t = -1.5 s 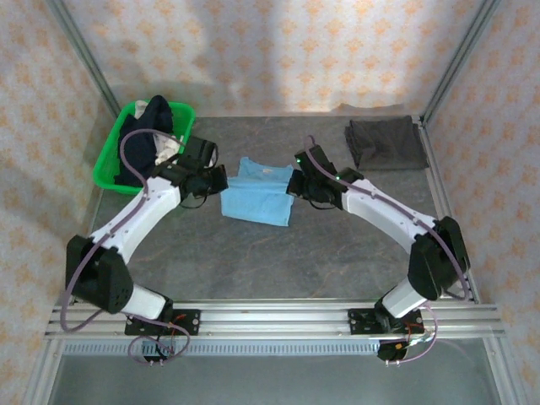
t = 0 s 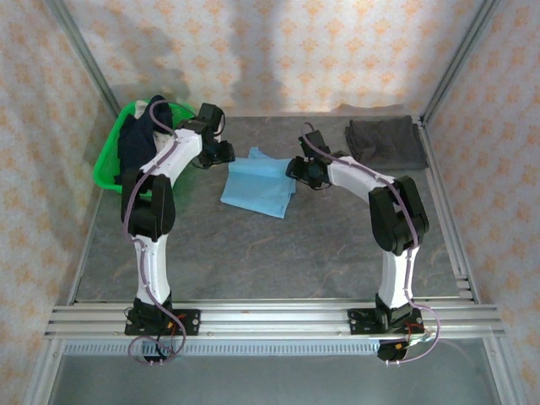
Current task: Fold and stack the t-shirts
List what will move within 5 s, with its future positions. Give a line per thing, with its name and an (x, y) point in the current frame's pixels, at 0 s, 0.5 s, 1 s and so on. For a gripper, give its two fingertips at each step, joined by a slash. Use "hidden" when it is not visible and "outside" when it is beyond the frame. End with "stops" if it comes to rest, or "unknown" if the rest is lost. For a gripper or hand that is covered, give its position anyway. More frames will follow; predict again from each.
light blue t-shirt: (259, 184) (258, 183) (258, 181) (257, 180) (265, 206) (271, 217) stops
robot's left gripper: (215, 163)/(229, 160) (225, 163)/(238, 160) (234, 162)/(234, 161) (220, 187)/(220, 187) (220, 239)/(232, 236) (208, 246)/(228, 240) (223, 235)/(239, 230) (229, 232)/(229, 232) (240, 220)/(240, 220) (243, 212)/(243, 212) (228, 214)/(240, 211)
robot's right gripper: (291, 173)/(303, 178) (283, 163)/(292, 167) (283, 162)/(283, 162) (281, 179)/(281, 179) (304, 239)/(304, 239) (314, 228)/(326, 230) (292, 208)/(301, 208) (292, 209)/(292, 209) (296, 204)/(296, 204) (303, 200)/(303, 200) (301, 205)/(311, 206)

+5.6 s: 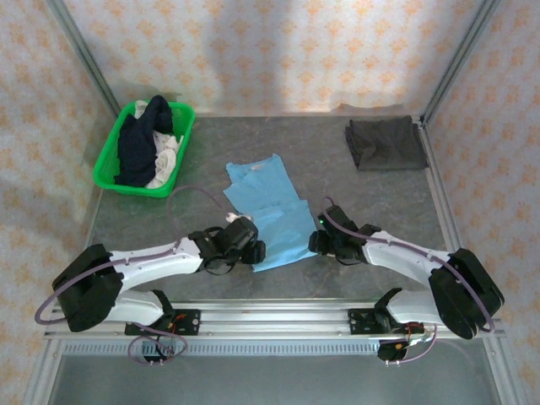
light blue t-shirt: (270, 213) (270, 213) (267, 211) (264, 192) (260, 179) (259, 176) (259, 176) (259, 176) (259, 173) stops
robot's left gripper: (243, 249)/(261, 249) (251, 259)/(265, 259) (260, 252)/(260, 252) (241, 207)/(241, 207) (231, 180)/(231, 180) (224, 153)/(235, 147) (222, 172)/(238, 168) (235, 168)/(235, 167) (237, 148)/(242, 147) (226, 148)/(243, 146) (224, 146)/(244, 145)
robot's right gripper: (314, 243)/(329, 246) (318, 246)/(324, 248) (312, 233)/(312, 233) (299, 181)/(299, 181) (284, 158)/(284, 158) (283, 134)/(291, 138) (277, 162)/(289, 165) (283, 157)/(283, 157) (285, 151)/(286, 151) (287, 153)/(298, 155) (286, 153)/(299, 155)

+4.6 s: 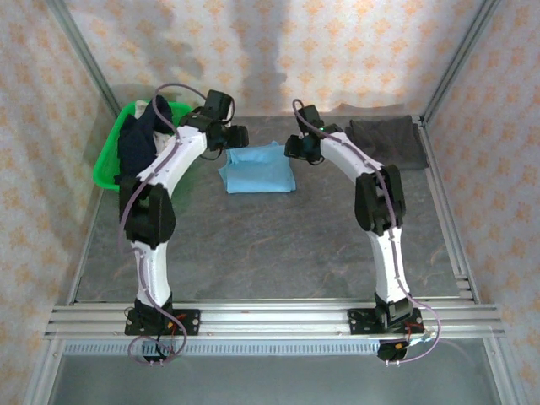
robot's left gripper: (224, 143)/(242, 140) (226, 154)/(245, 153) (238, 171)/(254, 171) (244, 154)/(258, 153) (242, 145)/(257, 144) (224, 131)/(243, 128) (169, 174)/(202, 167) (144, 214)/(175, 206) (142, 200)/(172, 192) (165, 192)/(194, 190) (164, 191)/(193, 188)
robot's right gripper: (290, 152)/(301, 154) (285, 158)/(298, 160) (288, 166)/(300, 168) (282, 167)/(293, 169) (276, 170)/(288, 171) (276, 179)/(287, 180) (292, 152)/(322, 155) (367, 187)/(398, 198) (387, 193)/(415, 208) (384, 179)/(412, 194) (378, 190)/(406, 202)

